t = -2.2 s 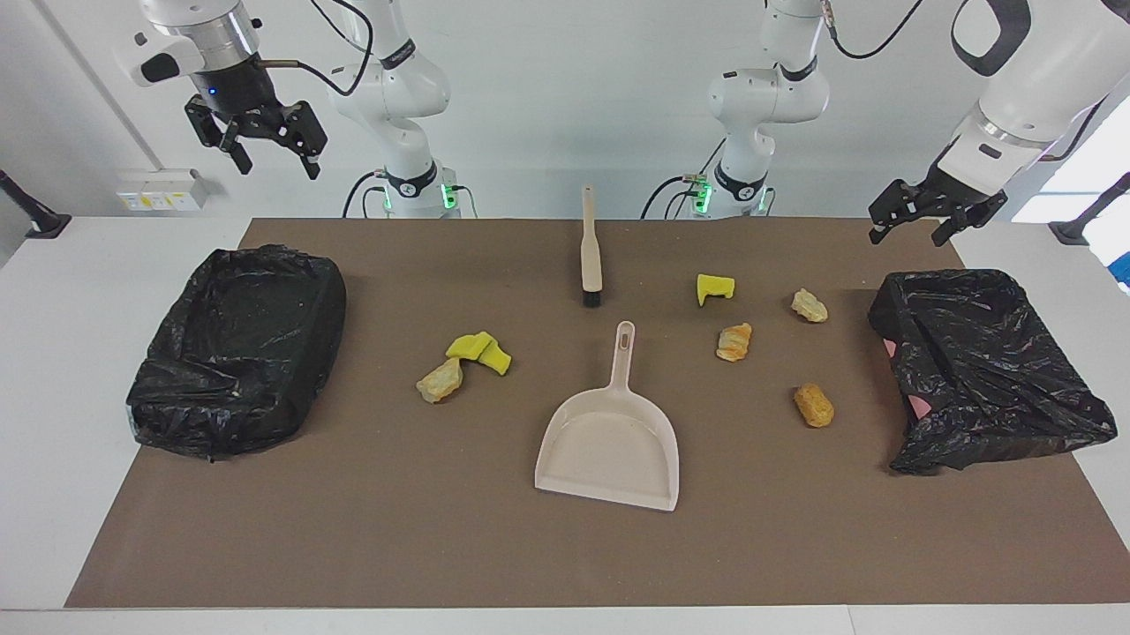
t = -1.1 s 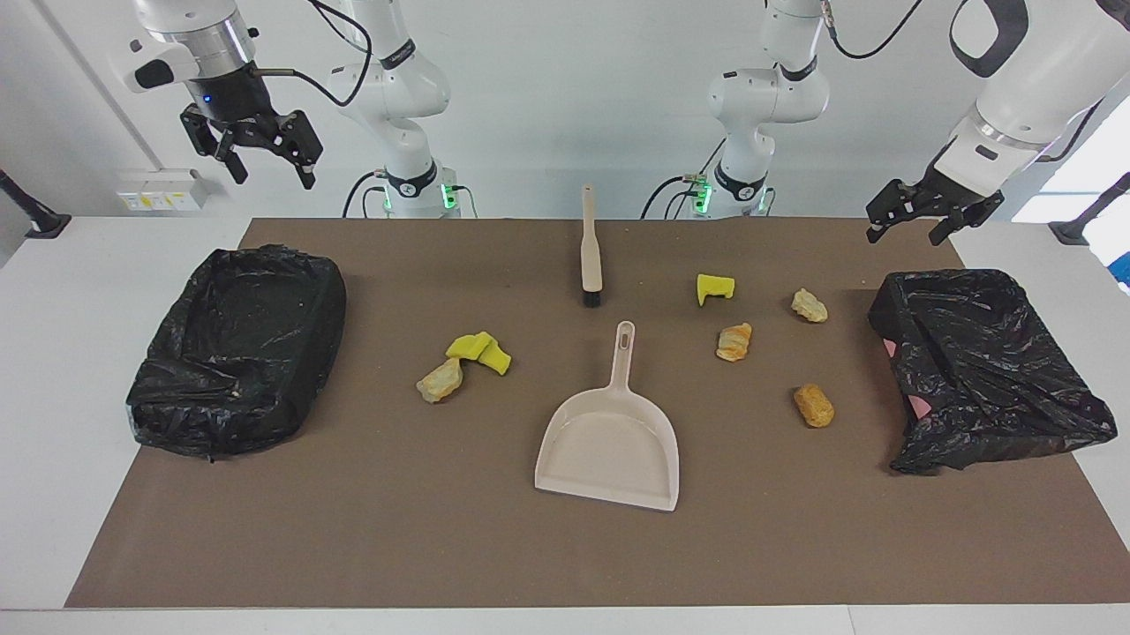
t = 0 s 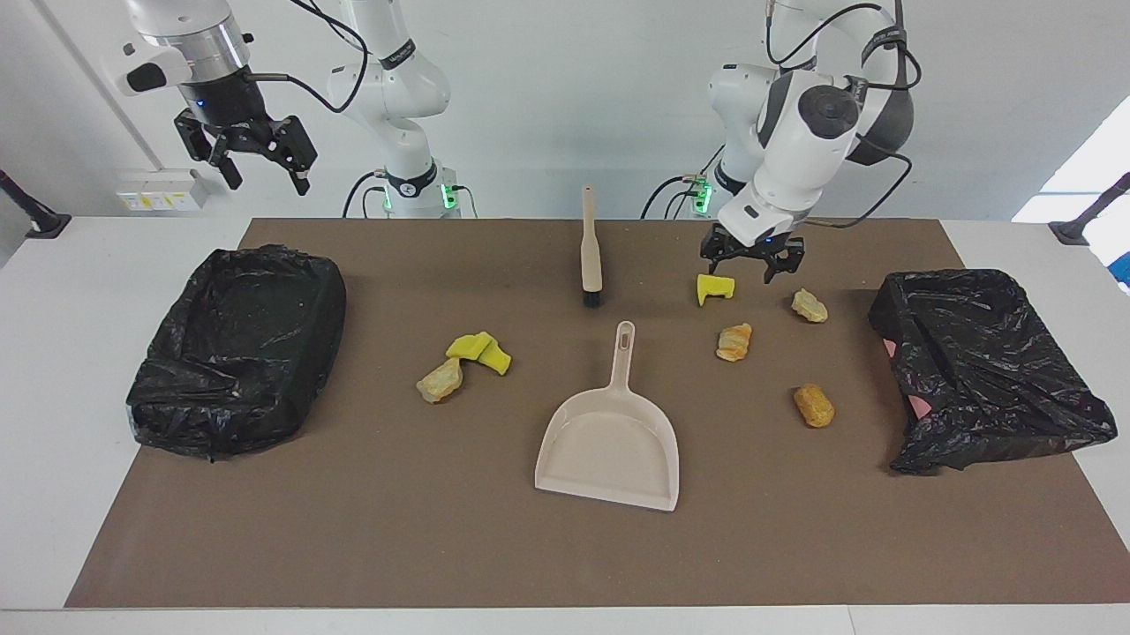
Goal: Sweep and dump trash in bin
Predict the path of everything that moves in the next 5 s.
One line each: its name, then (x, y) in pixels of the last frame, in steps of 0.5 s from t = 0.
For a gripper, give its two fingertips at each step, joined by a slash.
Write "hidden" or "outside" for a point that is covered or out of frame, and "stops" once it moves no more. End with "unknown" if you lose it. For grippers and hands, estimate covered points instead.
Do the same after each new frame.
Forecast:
beige hand brush: (591, 250) (591, 250) (591, 250) (591, 250) (591, 249) (625, 257) (700, 270) (800, 280) (822, 269) (770, 275) (756, 280)
pale bread piece: (809, 305) (809, 305) (809, 305) (809, 305) (809, 305) (809, 305) (809, 305) (809, 305) (804, 306) (773, 309) (747, 310)
robot's left gripper: (714, 272)/(765, 280) (613, 253)/(657, 259) (568, 222)/(608, 229) (570, 220)/(600, 223) (587, 221)/(598, 222) (613, 224)/(624, 223) (674, 237)/(687, 233) (767, 256)/(778, 249) (789, 247)/(798, 239) (734, 242)/(745, 237) (725, 247)/(737, 243)
robot's right gripper: (240, 186)/(302, 191) (234, 185)/(295, 191) (230, 184)/(291, 191) (228, 186)/(290, 192) (228, 187)/(290, 193) (233, 186)/(293, 192) (240, 183)/(301, 189) (327, 230)/(388, 234) (473, 330)/(526, 337) (574, 346)/(623, 354) (588, 347)/(637, 351)

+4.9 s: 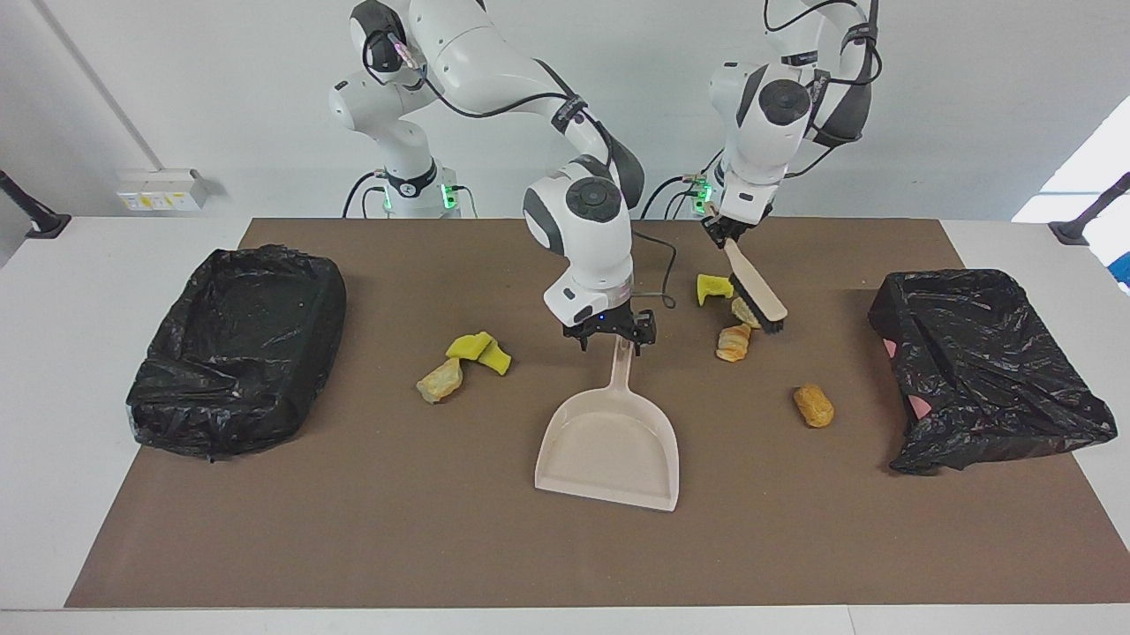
beige hand brush: (749, 279) (804, 290) (832, 310) (837, 347) (826, 362) (787, 342) (807, 318) (818, 335) (748, 332) (682, 317) (673, 304)
beige dustpan: (611, 432) (612, 430) (616, 431) (615, 395) (606, 342) (594, 315) stops
striped croissant piece: (734, 340) (734, 340) (734, 340) (734, 340) (734, 340) (734, 340) (734, 340) (734, 340) (715, 330) (657, 312) (634, 305)
golden brown bread roll: (814, 406) (814, 406) (814, 406) (813, 406) (803, 397) (782, 379) (768, 370) (768, 370) (716, 357) (654, 335) (594, 326)
robot's left gripper: (720, 246)/(731, 242) (784, 258)/(796, 255) (808, 272)/(820, 271) (829, 307)/(842, 307) (832, 338)/(846, 342) (801, 301)/(813, 308) (818, 276)/(831, 281) (819, 300)/(832, 303) (751, 298)/(764, 302) (687, 282)/(699, 286) (672, 264)/(684, 267)
robot's right gripper: (587, 348)/(636, 353) (594, 347)/(638, 349) (604, 354)/(620, 354) (566, 326)/(583, 320) (524, 289)/(534, 277) (518, 294)/(522, 281) (528, 297)/(531, 284) stops

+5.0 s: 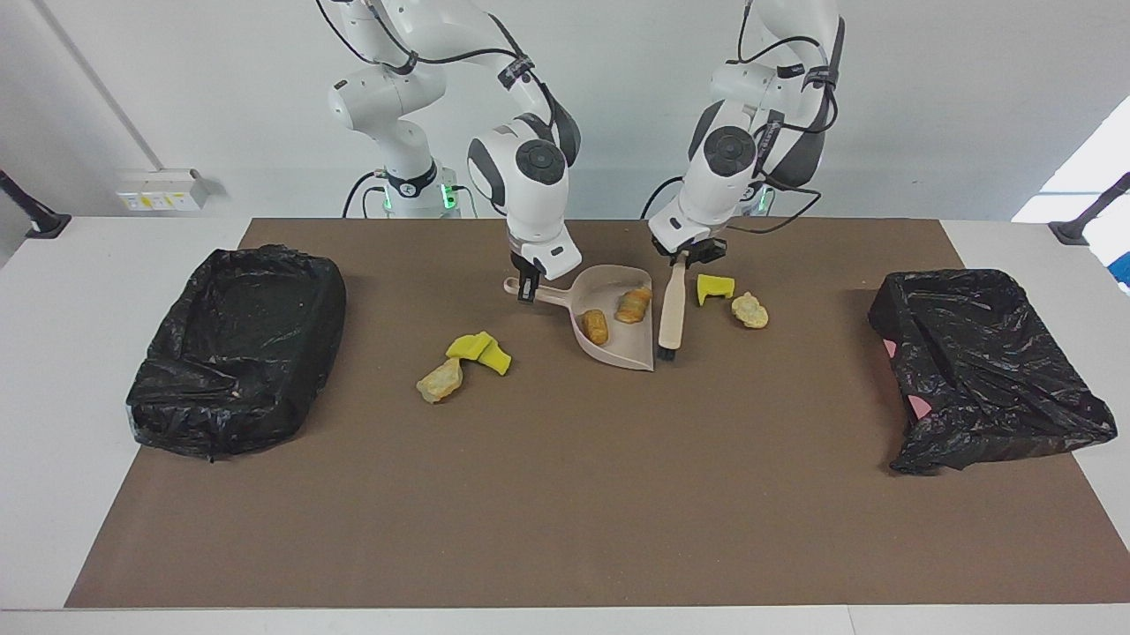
beige hand brush: (673, 303) (738, 277) (756, 256) (720, 268) (663, 291) (660, 296) (687, 311) (686, 322) (675, 317) (711, 316) (674, 295)
beige dustpan: (600, 314) (600, 314) (600, 314) (600, 314) (600, 314) (600, 314) (600, 314) (600, 314) (600, 314) (580, 314) (450, 304)
yellow sponge piece: (715, 288) (715, 288) (715, 288) (697, 291) (637, 291) (615, 293) (618, 300) (618, 300) (619, 300) (602, 298) (479, 291)
pale bread piece: (749, 310) hidden (749, 310) (735, 320) (667, 350) (653, 353) (653, 353) (648, 351) (622, 342) (599, 342) (459, 334)
striped croissant piece: (634, 305) (634, 305) (634, 305) (633, 305) (613, 301) (594, 301) (593, 302) (594, 302) (595, 302) (576, 298) (451, 287)
golden brown bread roll: (593, 326) (593, 326) (593, 326) (593, 326) (593, 326) (591, 327) (591, 328) (591, 327) (587, 323) (566, 321) (428, 308)
robot's left gripper: (673, 264)/(685, 266) (710, 239)/(722, 235) (721, 225)/(730, 219) (688, 247)/(697, 242) (642, 263)/(653, 261) (617, 256)/(628, 256) (680, 274)/(693, 275) (671, 281)/(683, 284) (659, 274)/(671, 277) (700, 282)/(712, 282) (656, 263)/(668, 262)
robot's right gripper: (528, 303)/(530, 290) (528, 303)/(530, 290) (528, 303)/(530, 290) (528, 303)/(530, 290) (528, 303)/(530, 290) (528, 303)/(530, 290) (528, 303)/(530, 290) (528, 303)/(530, 290) (528, 303)/(530, 290) (510, 300)/(513, 287) (393, 267)/(400, 252)

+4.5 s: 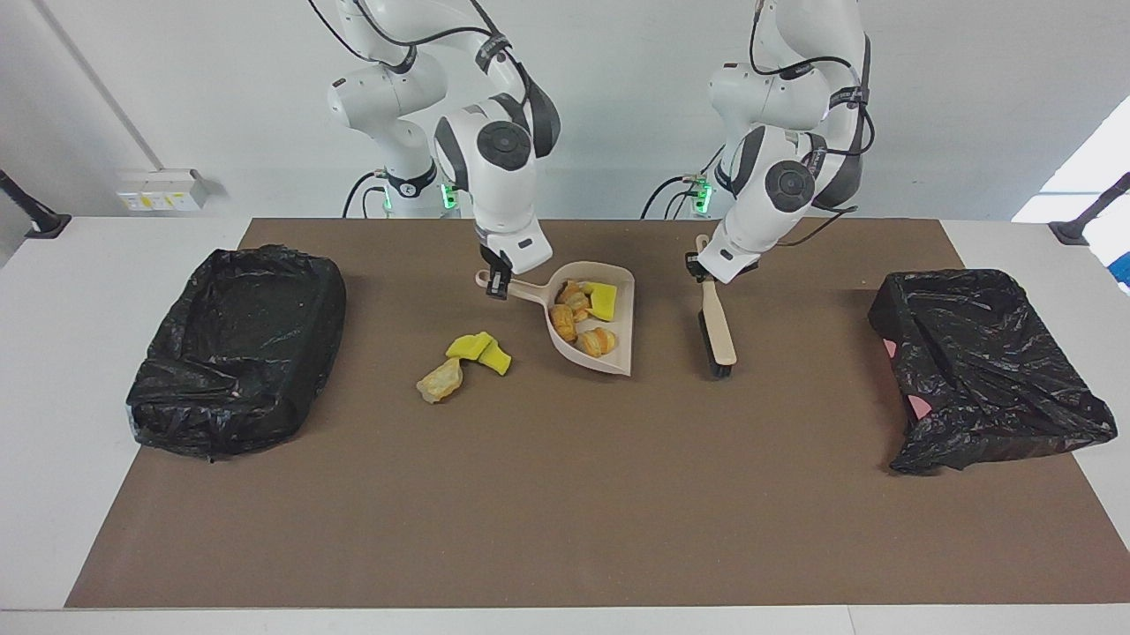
beige hand brush: (715, 316) (670, 293) (625, 270) (620, 265) (620, 265) (620, 265) (620, 265) (620, 265) (620, 265) (620, 265) hidden
beige dustpan: (577, 314) (436, 303) (295, 291) (203, 274) (195, 276) (185, 272) (199, 263) (291, 308) (432, 367) (552, 430) (623, 447)
yellow sponge piece: (600, 298) (466, 290) (333, 282) (259, 271) (297, 294) (304, 279) (304, 277) hidden (304, 277) stops
pale bread piece: (597, 342) (444, 333) (292, 325) (215, 308) (253, 325) (276, 339) (277, 340) hidden (277, 340) stops
striped croissant piece: (574, 298) (438, 286) (302, 273) (228, 261) (278, 282) (281, 283) (281, 282) hidden (281, 282) stops
golden brown bread roll: (563, 321) (413, 307) (264, 293) (188, 275) (245, 290) (264, 312) (265, 314) hidden (265, 314) stops
robot's left gripper: (699, 281)/(711, 281) (650, 260)/(662, 259) (609, 240)/(620, 239) (604, 247)/(638, 243) (648, 277)/(689, 271) (754, 283)/(801, 284) (846, 281)/(901, 283) (876, 258)/(936, 259) stops
robot's right gripper: (502, 298)/(506, 284) (376, 262)/(384, 248) (197, 242)/(211, 229) (96, 214)/(111, 202) (91, 228)/(103, 214) (77, 222)/(87, 208) (75, 186)/(89, 173) (207, 227)/(227, 220) (399, 279)/(419, 276) (537, 348)/(555, 348) (618, 367)/(635, 367)

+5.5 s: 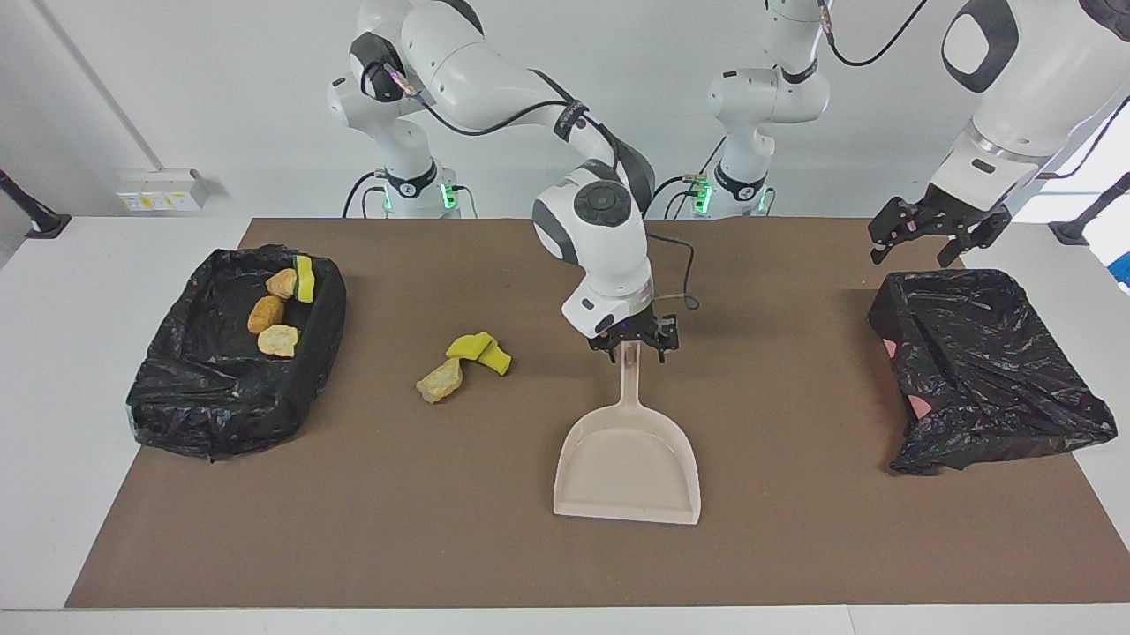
beige hand brush: hidden (620, 265) (620, 265) (620, 265) (618, 263) (576, 267) (516, 282) (435, 317) (416, 332) (432, 332) (421, 342)
beige dustpan: (627, 450) (627, 450) (627, 450) (627, 450) (627, 450) (627, 450) (629, 452) (644, 447) (656, 408) (639, 357) (600, 326)
large pale bread chunk: (440, 379) (440, 379) (440, 379) (440, 379) (440, 379) (440, 379) (440, 379) (440, 379) (447, 377) (460, 374) (471, 374)
robot's left gripper: (879, 260)/(941, 262) (833, 292)/(897, 298) (750, 340)/(810, 347) (664, 377)/(719, 382) (613, 370)/(663, 376) (615, 373)/(649, 377) (621, 373)/(637, 375) (651, 363)/(668, 366) (717, 322)/(733, 332) (715, 309)/(724, 322) (669, 294)/(673, 307)
robot's right gripper: (616, 359)/(659, 359) (588, 286)/(639, 285) (587, 230)/(631, 228) (588, 229)/(629, 226) (597, 230)/(616, 229) (585, 233)/(596, 233) (502, 227)/(515, 228) (413, 276)/(427, 277) (398, 285)/(412, 284) (427, 283)/(440, 282) (404, 293)/(418, 291)

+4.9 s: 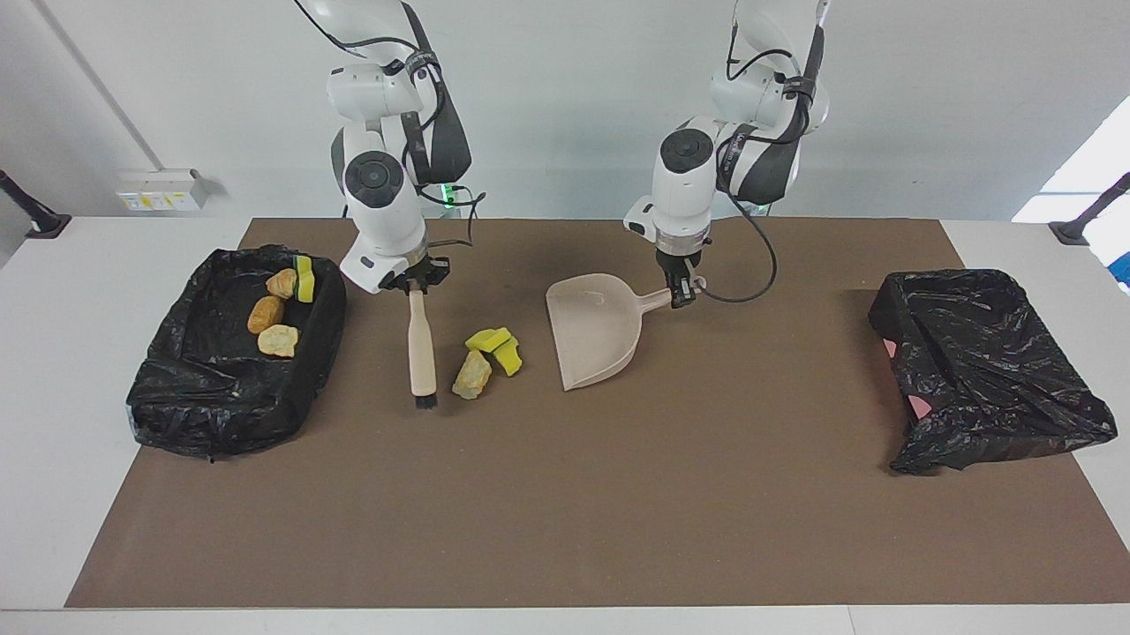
beige hand brush: (420, 342) (430, 338) (466, 336) (496, 329) (515, 325) (521, 312) (503, 297) (496, 290) (552, 272) (581, 262) (581, 270)
beige dustpan: (602, 326) (590, 325) (587, 329) (580, 328) (576, 331) (579, 339) (587, 352) (635, 368) (732, 362) (839, 352) (927, 316)
large pale bread chunk: (471, 374) (473, 374) (499, 371) (526, 364) (547, 360) (567, 360) (576, 366) (628, 381) (725, 378) (832, 364) (918, 328)
yellow sponge strip: (487, 339) (489, 338) (509, 336) (531, 329) (550, 325) (568, 327) (574, 334) (624, 347) (717, 337) (824, 326) (911, 295)
yellow sponge chunk: (507, 356) (508, 356) (525, 355) (547, 348) (569, 343) (593, 344) (601, 350) (654, 363) (753, 359) (860, 349) (946, 317)
robot's left gripper: (672, 295)/(677, 307) (657, 293)/(662, 304) (652, 291)/(659, 302) (645, 290)/(651, 301) (641, 295)/(648, 306) (638, 300)/(644, 310) (649, 311)/(656, 322) (711, 327)/(719, 340) (812, 316)/(824, 331) (928, 310)/(941, 325) (1034, 276)/(1046, 290)
robot's right gripper: (411, 291)/(425, 290) (412, 292)/(426, 289) (447, 292)/(460, 289) (475, 288)/(487, 284) (496, 287)/(508, 283) (509, 269)/(520, 265) (488, 252)/(500, 247) (475, 243)/(487, 239) (540, 225)/(553, 224) (574, 219)/(586, 219) (574, 232)/(586, 231)

